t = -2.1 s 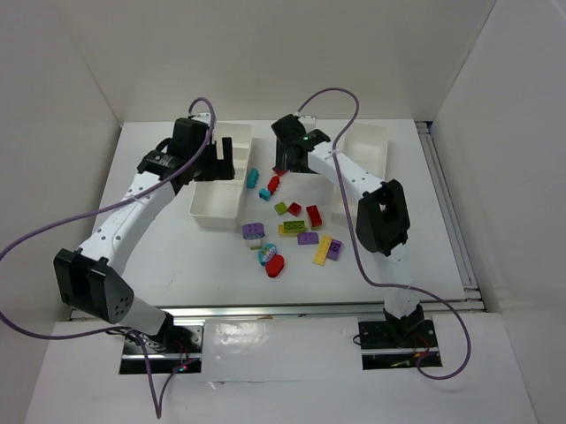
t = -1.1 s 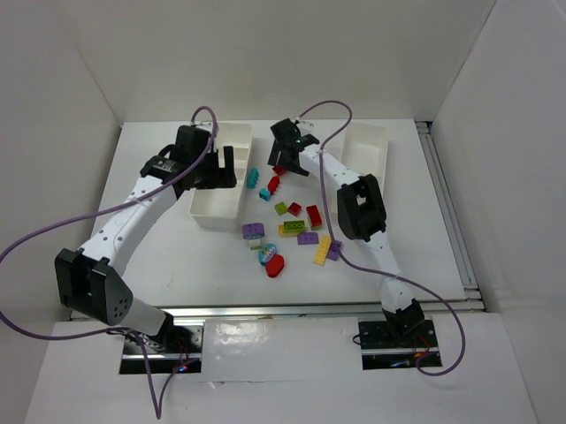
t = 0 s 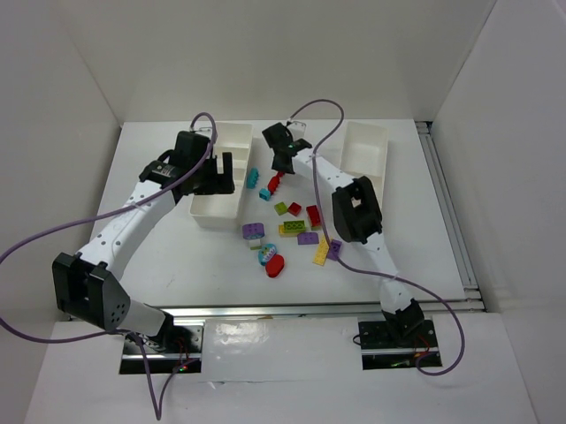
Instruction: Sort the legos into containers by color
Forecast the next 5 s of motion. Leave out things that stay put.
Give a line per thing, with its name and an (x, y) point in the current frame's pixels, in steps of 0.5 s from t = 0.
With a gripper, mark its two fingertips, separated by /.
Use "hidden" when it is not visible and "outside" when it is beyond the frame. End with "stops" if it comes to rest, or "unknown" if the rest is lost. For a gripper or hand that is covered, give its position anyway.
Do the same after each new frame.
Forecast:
flat red brick: (281, 172) (337, 126) (352, 156) hidden (352, 156) (352, 156) (357, 162) (367, 172) stops
curved red brick: (273, 184) (273, 184) (273, 184) (273, 184) (274, 183) (300, 167) (356, 137) (355, 149) stops
small square red brick: (294, 208) (294, 208) (294, 208) (294, 208) (294, 208) (294, 208) (294, 208) (294, 208) hidden hidden (292, 195)
small lime green brick: (280, 208) (280, 208) (280, 208) (280, 208) (280, 208) (280, 208) (280, 208) (280, 208) (273, 206) (265, 204) (265, 204)
robot's left gripper: (203, 188)/(232, 187) (210, 188)/(238, 187) (216, 184)/(244, 184) (192, 180)/(221, 176) (189, 188)/(218, 184) (192, 189)/(221, 184) (199, 191)/(227, 187) stops
robot's right gripper: (281, 167)/(288, 169) (339, 119)/(347, 122) (349, 131)/(371, 141) (265, 157)/(291, 159) (267, 178)/(283, 181) (295, 147)/(301, 149) (359, 123)/(374, 132) (308, 153)/(321, 155) (284, 208)/(300, 208) (287, 209)/(303, 210) (284, 197)/(301, 197)

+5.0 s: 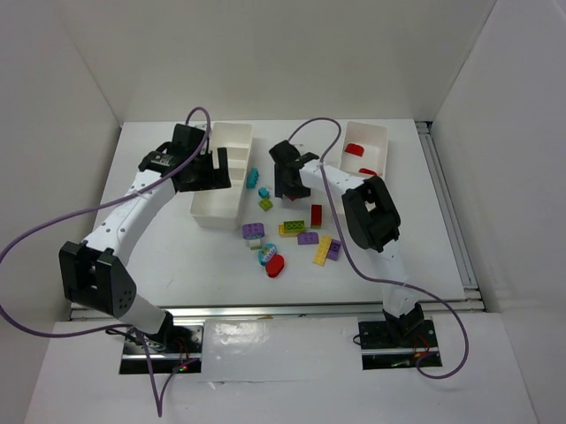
small square red brick: (292, 195) (297, 178) hidden hidden (349, 156) stops
red oval brick: (275, 265) (275, 265) (275, 265) (275, 265) (275, 265) (275, 265) (276, 265) (282, 249) (292, 210) (290, 208) (289, 206)
teal oval printed brick: (267, 254) (267, 254) (267, 254) (267, 254) (267, 254) (267, 254) hidden hidden (283, 197) stops
robot's left gripper: (201, 187)/(229, 184) (203, 190)/(231, 187) (218, 185)/(245, 185) (222, 177)/(249, 176) (213, 169)/(242, 167) (204, 167)/(233, 165) (202, 169)/(231, 167) (207, 171)/(236, 169) (256, 178)/(270, 174) (277, 196)/(286, 190) (280, 199)/(283, 197)
robot's right gripper: (284, 196)/(301, 196) (288, 191)/(300, 190) (348, 133)/(361, 137) (352, 142)/(373, 150) (300, 188)/(323, 187) (267, 263)/(289, 247) (265, 266)/(283, 250) (272, 248)/(287, 238) (283, 207)/(301, 199) stops

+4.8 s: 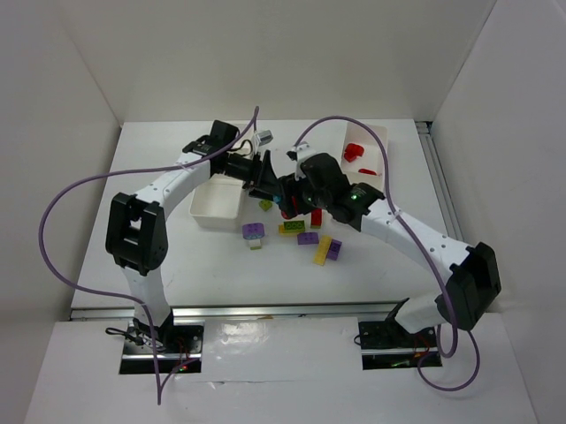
red oval brick: (289, 208) (289, 203) (286, 192) (288, 177) (288, 171) (287, 170) (287, 170) (289, 170) (295, 170) (338, 150) (352, 156)
teal oval printed brick: (280, 196) (280, 191) (272, 176) (252, 155) (232, 133) (228, 138) (239, 142) (241, 142) (241, 142) hidden hidden
robot's left gripper: (279, 200)/(285, 196) (281, 194)/(285, 191) (270, 175)/(274, 173) (248, 161)/(254, 158) (227, 143)/(233, 139) (225, 144)/(231, 140) (224, 139)/(240, 126) (224, 135)/(241, 121) (237, 134)/(256, 124) (252, 167)/(277, 162) (257, 163)/(281, 162)
robot's right gripper: (281, 205)/(298, 197) (282, 200)/(299, 193) (280, 197)/(292, 194) (282, 184)/(299, 181) (272, 160)/(296, 159) (281, 164)/(305, 164) (278, 169)/(301, 167) (279, 167)/(299, 165) (284, 166)/(298, 165) (327, 132)/(344, 135) (347, 142)/(367, 148)

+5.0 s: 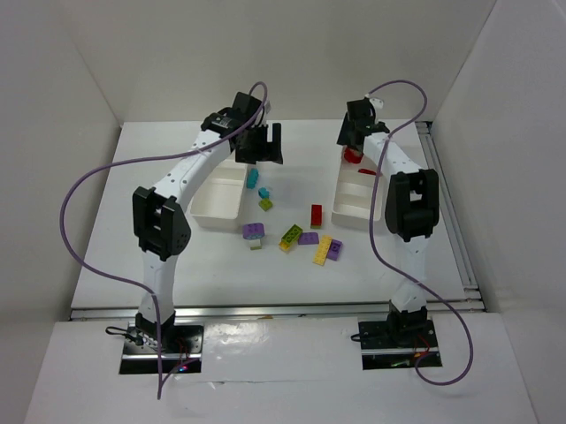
small teal brick: (264, 193) (264, 193) (264, 193) (264, 193) (264, 193) (269, 179) (233, 135) (240, 140) (241, 141) hidden hidden
white divided tray: (222, 175) (222, 175) (222, 175) (222, 175) (222, 175) (222, 175) (222, 175) (222, 175) (222, 175) (219, 174) (209, 172)
robot's left gripper: (257, 163)/(281, 162) (250, 165)/(270, 165) (245, 156)/(263, 154) (255, 182)/(271, 179) (259, 191)/(271, 188) (266, 184)/(271, 183) (231, 131)/(236, 129) (227, 134)/(246, 125) (247, 138)/(265, 136) (251, 162)/(265, 162) (241, 163)/(261, 163)
robot's right gripper: (347, 142)/(367, 148) (334, 139)/(353, 143) (296, 156)/(316, 156) (348, 124)/(372, 129) (369, 133)/(393, 140) (369, 134)/(393, 140) (366, 138)/(389, 144) (367, 137)/(390, 143) (365, 137)/(388, 144) stops

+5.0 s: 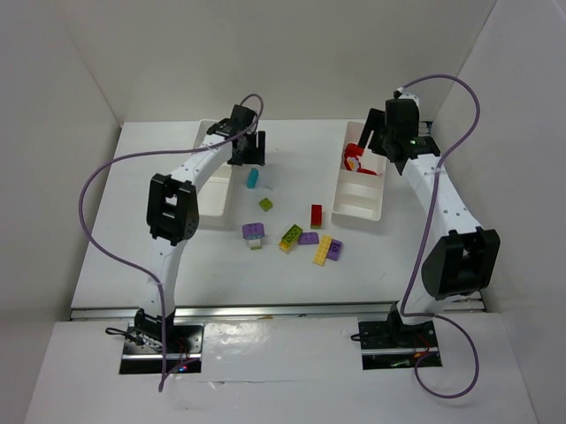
long teal brick: (253, 178) (254, 178) (246, 161) (216, 133) (213, 139) hidden (213, 140) stops
rounded purple brick: (253, 231) (253, 231) (253, 231) (253, 231) (253, 231) (253, 231) (253, 231) (253, 231) (257, 231) (259, 243) (258, 253)
robot's left gripper: (241, 164)/(261, 164) (248, 182)/(260, 182) (254, 156)/(260, 156) (217, 131)/(222, 129) (212, 134)/(231, 124) (217, 141)/(242, 135) (234, 215)/(261, 218) (238, 226)/(263, 235) (245, 230)/(269, 238) (261, 211)/(286, 218) (250, 229)/(278, 231)
robot's right gripper: (363, 141)/(386, 147) (363, 141)/(386, 147) (363, 142)/(386, 148) (363, 147)/(385, 153) (358, 150)/(381, 156) (343, 154)/(366, 158) (332, 162)/(355, 165) stops

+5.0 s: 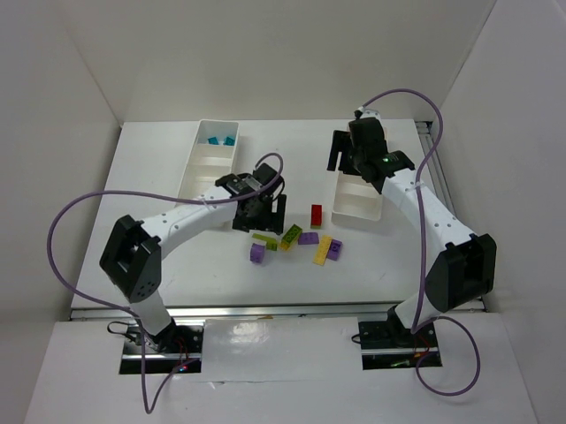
rounded purple brick: (257, 254) (257, 254) (261, 244) (267, 209) (271, 202) (271, 202) (249, 194) (219, 158) (217, 156) (221, 159) hidden
long lime green and white brick: (264, 241) (264, 241) (269, 232) (276, 195) (280, 187) (280, 187) (294, 176) (290, 180) (287, 201) stops
robot's left gripper: (249, 231)/(278, 232) (242, 254)/(267, 255) (256, 243)/(266, 244) (258, 198)/(267, 201) (263, 196)/(270, 201) (262, 197)/(270, 203) (242, 191)/(250, 194) (214, 156)/(223, 154) (210, 156)/(222, 152) (227, 157)/(247, 155) (272, 207)/(291, 210)
robot's right gripper: (331, 162)/(355, 165) (331, 163)/(354, 166) (329, 164)/(352, 166) (295, 171)/(313, 174) (276, 187)/(291, 192) (272, 190)/(278, 192) (287, 178)/(295, 180) (283, 182)/(292, 183) (279, 194)/(304, 193) (297, 182)/(317, 182) (304, 202)/(326, 202)

